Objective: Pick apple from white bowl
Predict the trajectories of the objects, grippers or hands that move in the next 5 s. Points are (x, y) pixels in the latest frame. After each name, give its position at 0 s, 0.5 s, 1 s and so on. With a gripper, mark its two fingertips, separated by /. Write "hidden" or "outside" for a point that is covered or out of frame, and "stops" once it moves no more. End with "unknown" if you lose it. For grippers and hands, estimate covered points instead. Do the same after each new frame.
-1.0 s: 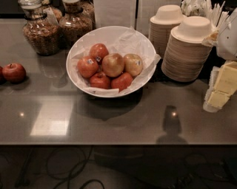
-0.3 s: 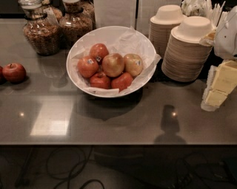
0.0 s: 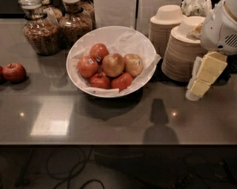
robot gripper with yellow fingers: (191, 98)/(188, 36) (191, 98)/(192, 36) (180, 96)/(180, 35) (162, 91)/(161, 32) (144, 87)/(142, 30) (135, 86)/(132, 33) (130, 86)/(129, 35) (124, 87)/(123, 39) (121, 88)/(121, 41) (119, 88)/(119, 43) (114, 85)/(115, 48)

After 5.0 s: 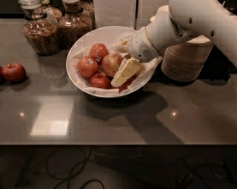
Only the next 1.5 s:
robot gripper with yellow fingers: (114, 85)/(115, 48) (112, 78)/(114, 52) (111, 76)/(113, 54) (110, 76)/(112, 53)

